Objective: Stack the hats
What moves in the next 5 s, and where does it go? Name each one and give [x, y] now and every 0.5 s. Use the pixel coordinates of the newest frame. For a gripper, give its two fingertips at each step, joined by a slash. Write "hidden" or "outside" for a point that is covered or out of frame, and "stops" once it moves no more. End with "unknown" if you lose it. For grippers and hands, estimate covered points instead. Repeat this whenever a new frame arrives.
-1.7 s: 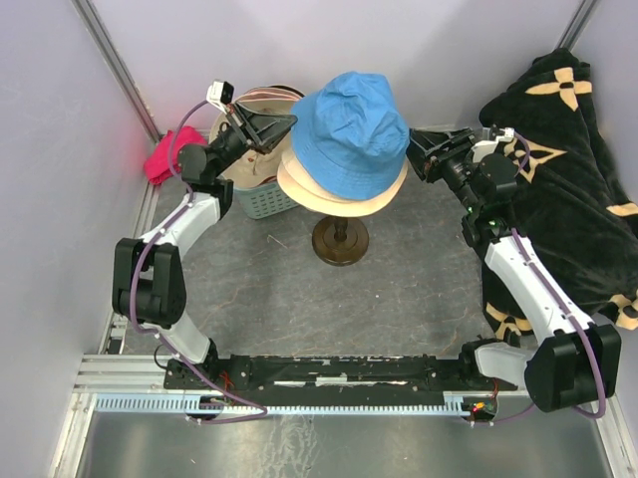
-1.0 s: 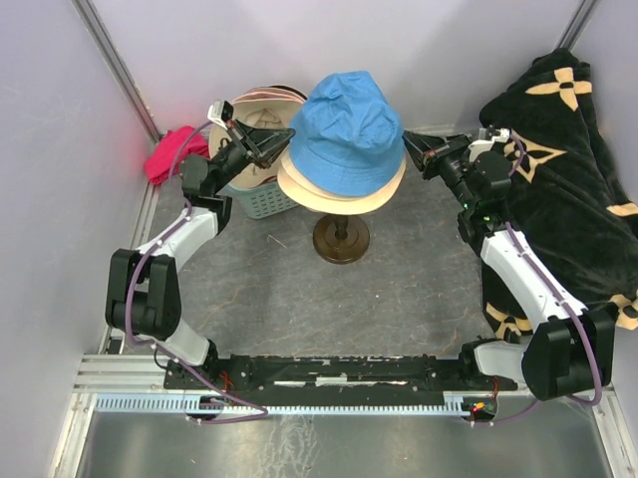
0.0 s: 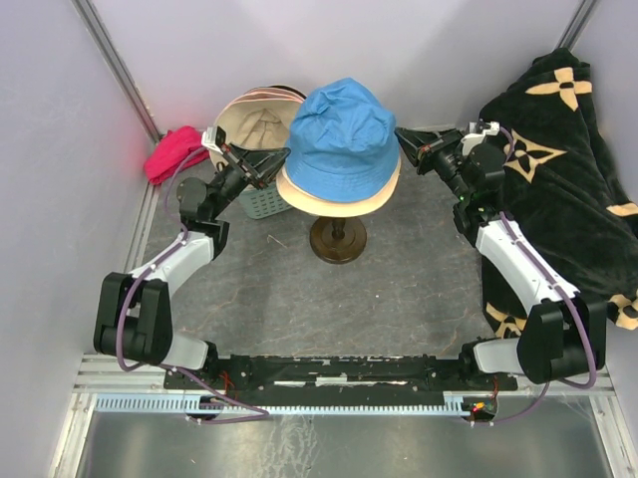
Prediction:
robot's left gripper: [290, 151]/[290, 151] [288, 160]/[288, 160] [289, 163]/[289, 163] [290, 164]/[290, 164] [302, 195]/[300, 188] [279, 196]/[277, 190] [256, 148]/[253, 141] [268, 117]/[261, 110] [283, 118]/[275, 110] [292, 118]/[285, 109] [299, 120]/[293, 111]
robot's right gripper: [397, 131]/[397, 131] [397, 142]/[397, 142] [397, 157]/[397, 157] [414, 137]/[415, 147] [407, 134]/[407, 144] [407, 135]/[407, 145] [408, 131]/[408, 142] [406, 129]/[406, 140] [403, 131]/[403, 142] stops

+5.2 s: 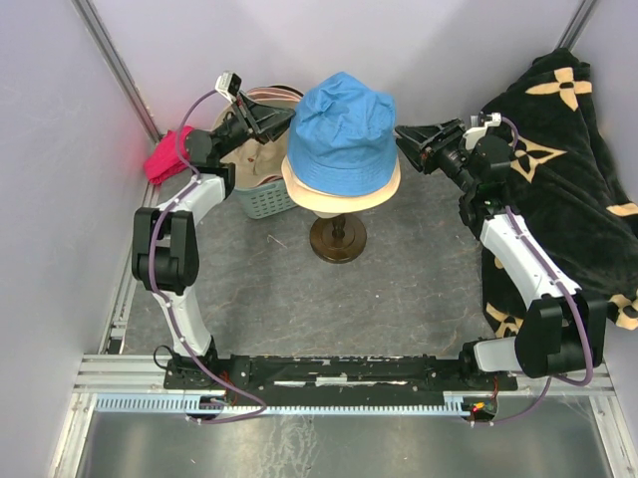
robot's left gripper: [299, 114]/[295, 111] [300, 115]/[300, 115] [301, 118]/[301, 118] [301, 120]/[301, 120] [301, 120]/[301, 120] [302, 121]/[302, 121] [304, 124]/[304, 124] [301, 133]/[301, 133] [300, 139]/[300, 139] [302, 141]/[302, 141] [305, 149]/[304, 148]
robot's right gripper: [398, 129]/[398, 139] [395, 127]/[394, 137] [394, 127]/[392, 137] [397, 136]/[394, 146] [402, 143]/[398, 152] [398, 148]/[394, 158] [386, 153]/[386, 153] [387, 158]/[387, 158] [387, 160]/[387, 160] [387, 161]/[387, 161] [388, 161]/[387, 166]

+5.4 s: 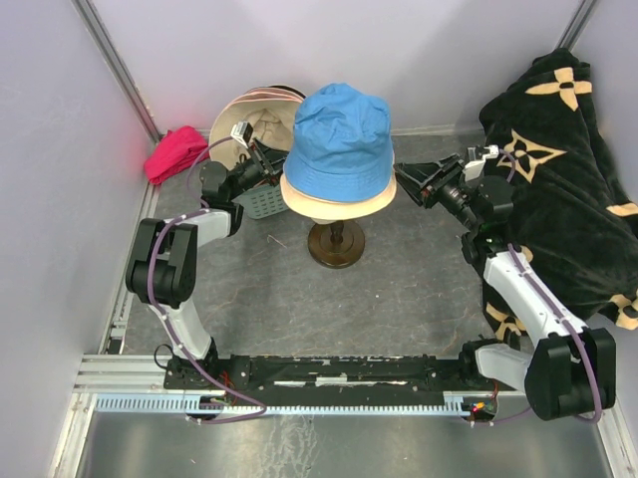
blue bucket hat: [339, 144] [339, 144] [339, 144] [339, 144] [339, 144] [339, 144] [339, 144] [338, 144] [337, 143] [342, 142] [364, 139]
peach bucket hat: [338, 165] [338, 165] [338, 165] [338, 165] [338, 165] [338, 165] [338, 165] [337, 164] [337, 163] [341, 162] [362, 159]
wooden hat stand: [337, 208] [337, 208] [337, 208] [337, 208] [337, 208] [337, 208] [337, 208] [337, 207] [336, 207] [340, 206] [357, 204]
robot's left gripper: [308, 160]/[306, 156] [281, 141]/[279, 137] [256, 131]/[258, 125] [259, 159]/[263, 155] [252, 168]/[257, 163] [248, 166]/[253, 162] [248, 162]/[252, 158] [250, 159]/[254, 155] [250, 162]/[255, 158] stops
robot's right gripper: [396, 166]/[396, 174] [414, 172]/[419, 180] [412, 221]/[423, 223] [369, 274]/[384, 266] [343, 263]/[366, 254] [327, 247]/[352, 241] [321, 236]/[347, 230] [323, 224]/[348, 220] [328, 220]/[341, 217] [332, 220]/[345, 217] [351, 218]/[363, 216]

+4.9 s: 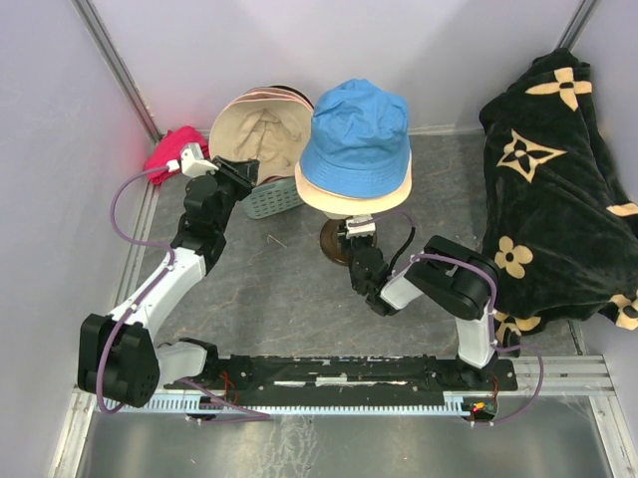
blue bucket hat: [356, 140] [384, 134] [389, 137] stops
peach bucket hat: [354, 160] [381, 154] stops
wooden hat stand: [351, 205] [373, 201] stops
robot's left gripper: [251, 165]/[256, 161] [252, 165]/[256, 161] [252, 168]/[258, 163] [258, 167]/[265, 162] [262, 162]/[270, 157] [265, 168]/[276, 167] [260, 182]/[272, 184] [255, 178]/[270, 182] [257, 176]/[272, 180] [257, 171]/[270, 175] [265, 173]/[265, 173]
robot's right gripper: [344, 218]/[356, 217] [366, 215]/[378, 214] [367, 218]/[384, 217] [366, 231]/[389, 229] [374, 235]/[399, 234] [382, 240]/[409, 240] [392, 242]/[420, 243] [394, 243]/[422, 244] stops

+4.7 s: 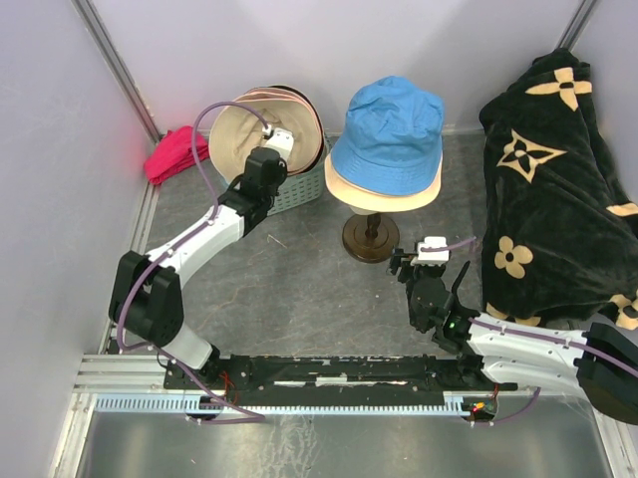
pink bucket hat: [260, 140] [262, 138] [264, 135] [269, 120] [271, 87] [264, 77] [258, 70] [258, 61] [277, 51] [294, 46] [300, 44]
robot's left gripper: [259, 171]/[266, 173] [267, 175]/[267, 175] [267, 157]/[267, 157] [264, 119]/[264, 119] [252, 78]/[252, 78] [243, 57]/[243, 57] [224, 14]/[224, 14] outside outside outside outside
robot's right gripper: [395, 244]/[423, 244] [398, 242]/[426, 243] [401, 235]/[431, 236] [407, 223]/[438, 224] [418, 214]/[450, 216] [418, 201]/[452, 200] [412, 182]/[447, 177] [409, 179]/[445, 171] [394, 160]/[432, 147] [361, 110]/[407, 94] [350, 61]/[394, 48]

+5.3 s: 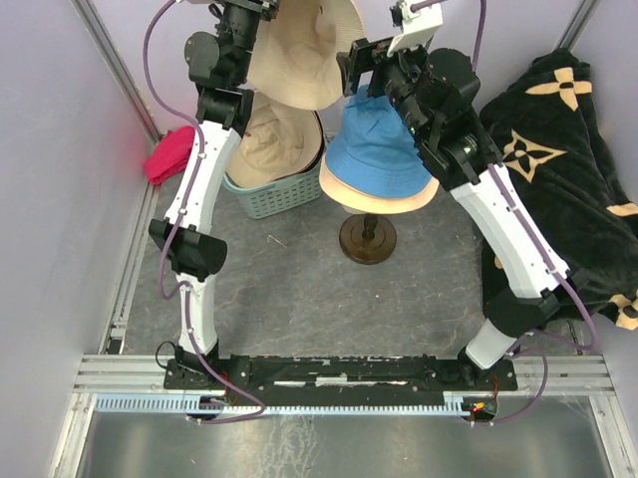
pink bucket hat: [303, 44] [308, 37] [316, 35] [340, 27] [362, 32] [384, 39] [398, 45] [409, 49] [414, 54] [415, 59] [411, 67]
robot's left gripper: outside outside outside outside outside [360, 8]/[360, 8] [376, 24]/[376, 24] [379, 30]/[379, 30] [382, 46]/[382, 46] [381, 55]/[381, 55] [371, 76]/[371, 76]
robot's right gripper: [340, 53]/[383, 40] [346, 37]/[380, 29] [355, 32]/[356, 31] [389, 15]/[389, 15] [417, 31]/[417, 31] [439, 51]/[439, 51] [459, 64]/[459, 64] [468, 60]/[468, 60] [474, 71]/[474, 71] [475, 78]/[475, 78] [471, 84]/[472, 84]

